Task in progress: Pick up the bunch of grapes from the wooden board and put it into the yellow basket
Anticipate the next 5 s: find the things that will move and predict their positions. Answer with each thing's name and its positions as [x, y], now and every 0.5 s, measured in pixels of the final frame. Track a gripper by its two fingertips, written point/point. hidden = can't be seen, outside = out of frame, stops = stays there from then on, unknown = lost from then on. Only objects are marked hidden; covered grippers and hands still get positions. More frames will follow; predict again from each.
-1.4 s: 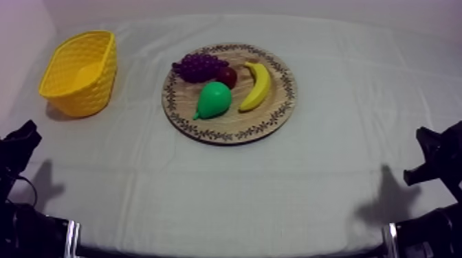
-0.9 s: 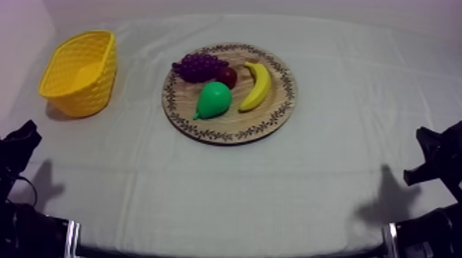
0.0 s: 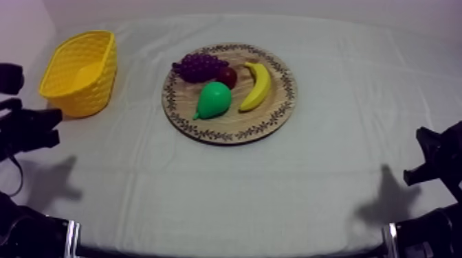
purple bunch of grapes: [200, 68] [200, 68] [200, 68] [200, 68] [200, 68] [200, 68] [200, 68] [200, 68] [200, 68] [201, 65] [194, 46]
robot's left gripper: [59, 121]/[59, 121] [88, 71]/[88, 71] [150, 33]/[150, 33] [182, 35]/[182, 35] [191, 31]/[193, 37] [177, 21]/[192, 47] [180, 32]/[197, 68] [186, 45]/[200, 79] [193, 55]/[206, 86] [197, 59]/[208, 82] [190, 43]/[202, 67]

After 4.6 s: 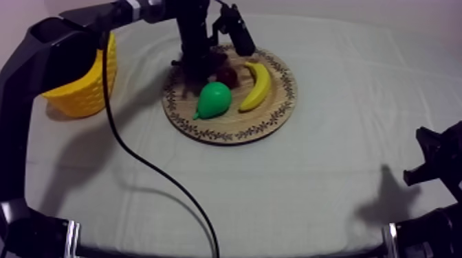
purple bunch of grapes: [201, 64] [190, 42] [168, 25] [132, 28] [96, 31] [69, 37] [76, 55] [83, 72] [87, 83] stops
robot's left gripper: [197, 58]/[208, 80] [189, 35]/[202, 60] [160, 19]/[178, 41] [94, 15]/[119, 25] [53, 27]/[78, 30] [62, 45]/[87, 46] [71, 63]/[96, 64] [63, 65]/[97, 63] [56, 46]/[82, 43] [43, 46]/[57, 44] [33, 88]/[35, 87]

